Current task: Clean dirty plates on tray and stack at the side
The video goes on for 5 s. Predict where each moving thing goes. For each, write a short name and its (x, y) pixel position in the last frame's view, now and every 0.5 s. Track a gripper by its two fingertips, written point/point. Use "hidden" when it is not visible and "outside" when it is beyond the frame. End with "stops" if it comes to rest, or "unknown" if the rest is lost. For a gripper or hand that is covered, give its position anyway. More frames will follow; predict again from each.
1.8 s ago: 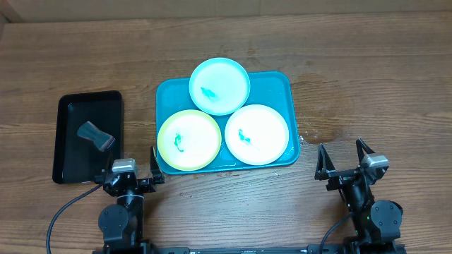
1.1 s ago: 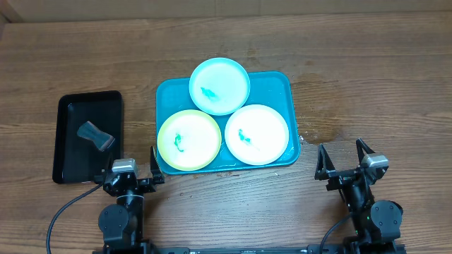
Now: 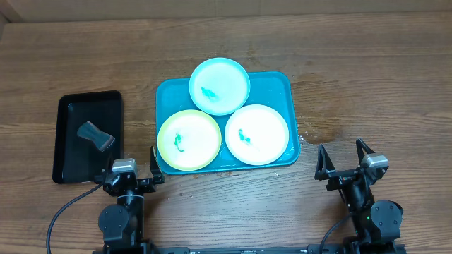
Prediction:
robot's left gripper: (112, 152)/(151, 148) (112, 152)/(151, 148) (112, 152)/(151, 148) (112, 152)/(151, 148) (111, 148)/(150, 145) (116, 137)/(159, 142) (80, 105)/(132, 105) (55, 106)/(89, 85) (75, 141)/(96, 116) (90, 137)/(95, 132) (89, 149)/(108, 124)

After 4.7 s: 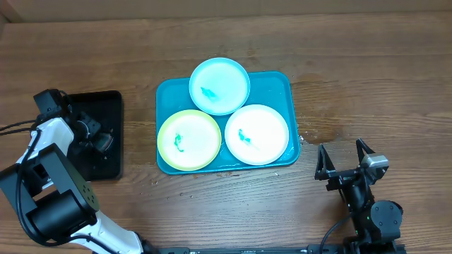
dark green sponge: (95, 135) (95, 137) (97, 137) (97, 140) (96, 143) (95, 145) (94, 146) (81, 139) (66, 118) (95, 129) (151, 130)
robot's left gripper: (91, 137)/(94, 133) (97, 148)/(113, 126) (94, 149)/(111, 126) (90, 142)/(94, 137) (85, 121)/(85, 121) (87, 156)/(101, 140) (91, 153)/(98, 145) (78, 133)/(78, 133) (83, 131)/(83, 130) (84, 113)/(84, 113) (168, 127)/(168, 127)

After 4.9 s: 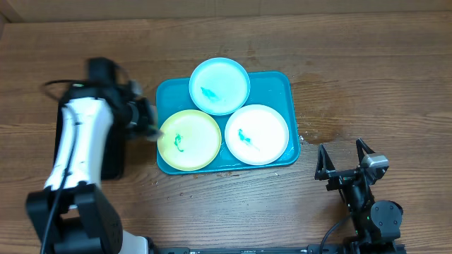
dark green sponge: (147, 129) (166, 132) (185, 136) (196, 138) stops
white plate: (256, 135) (256, 135) (256, 135) (256, 135) (256, 135) (256, 135) (255, 135) (253, 135) (254, 135) (257, 134) (266, 133)
robot's left gripper: (153, 126)/(154, 126) (196, 134)/(196, 133) (173, 130)/(188, 125) (150, 101)/(182, 88) (150, 99)/(182, 86) (150, 101)/(182, 88) (150, 105)/(181, 92) (150, 106)/(181, 93) (149, 107)/(181, 94) (149, 108)/(181, 95) (156, 113)/(179, 106)
robot's right gripper: (321, 145)/(356, 140) (321, 145)/(356, 140) (321, 145)/(356, 140) (327, 170)/(360, 138) (325, 114)/(363, 97) (259, 98)/(287, 93) (210, 109)/(226, 107) (211, 130)/(226, 128) (206, 129)/(222, 126) (209, 133)/(224, 129) (218, 141)/(223, 140)

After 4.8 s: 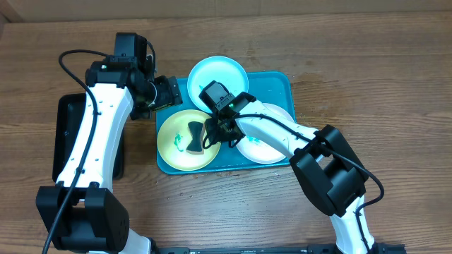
dark green sponge: (196, 138) (196, 138) (189, 139) (175, 138) (175, 142) (175, 148) (166, 146) (127, 140) (84, 143) (87, 147) (89, 149)
yellow plate: (189, 140) (189, 140) (189, 140) (189, 140) (189, 140) (188, 140) (186, 140) (180, 130) (176, 115) (183, 100) (182, 102)
robot's left gripper: (151, 109)/(179, 98) (178, 131)/(197, 126) (192, 139)/(200, 138) (166, 138)/(166, 138) (182, 136)/(183, 136) (194, 151)/(194, 151) (159, 153)/(160, 152) (112, 117)/(112, 117) (85, 144)/(85, 143) (84, 153)/(101, 131) (74, 140)/(95, 112)
robot's right gripper: (213, 138)/(228, 135) (217, 141)/(222, 141) (217, 142)/(222, 141) (217, 142)/(221, 141) (217, 142)/(222, 141) (217, 141)/(221, 141) (216, 141)/(219, 141) (217, 134)/(217, 134) (205, 99)/(205, 99) (204, 86)/(204, 86) (200, 82)/(200, 82)

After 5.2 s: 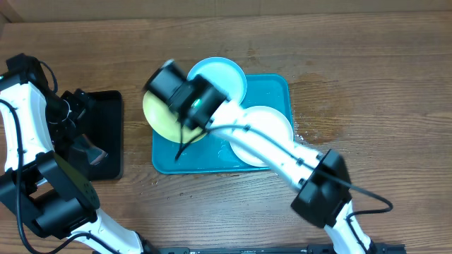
yellow plate: (176, 112) (220, 89) (196, 141) (194, 140) (192, 140) (185, 140) stops
light blue plate: (216, 85) hidden (216, 85) (216, 85) (216, 85) (202, 82) (199, 82) (197, 82) (195, 81) (201, 80) (203, 83)
robot's left gripper: (76, 141)/(97, 112) (90, 126)/(111, 100) (91, 125)/(112, 100) (90, 126)/(111, 102) (86, 130)/(109, 107) stops
robot's right gripper: (202, 93)/(202, 92) (251, 91)/(251, 91) (226, 130)/(226, 130) (218, 123)/(234, 116) (241, 70)/(261, 65) (223, 78)/(233, 73) (219, 84)/(232, 78) (213, 74)/(227, 66) (222, 73)/(222, 73) (231, 81)/(231, 81) (239, 76)/(239, 76)

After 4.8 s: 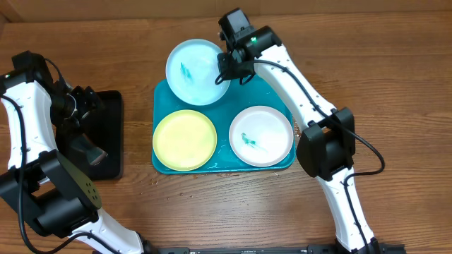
light blue plate: (198, 72) (210, 99) (218, 77) (227, 85) stops
robot's left gripper: (87, 129)/(106, 109) (87, 129)/(106, 109) (87, 129)/(107, 110) (87, 129)/(107, 109) (83, 132)/(103, 113) (81, 134)/(102, 114) (81, 134)/(101, 114) (82, 135)/(102, 115) (82, 142)/(105, 121) (82, 151)/(103, 130) (79, 151)/(100, 131)
robot's right gripper: (231, 72)/(231, 72) (242, 98)/(242, 98) (252, 79)/(252, 79) (248, 85)/(262, 85) (230, 104)/(249, 102) (203, 142)/(227, 141) (203, 157)/(220, 157) (214, 140)/(214, 140) (216, 147)/(230, 141) (203, 155)/(216, 154) (214, 142)/(215, 142)

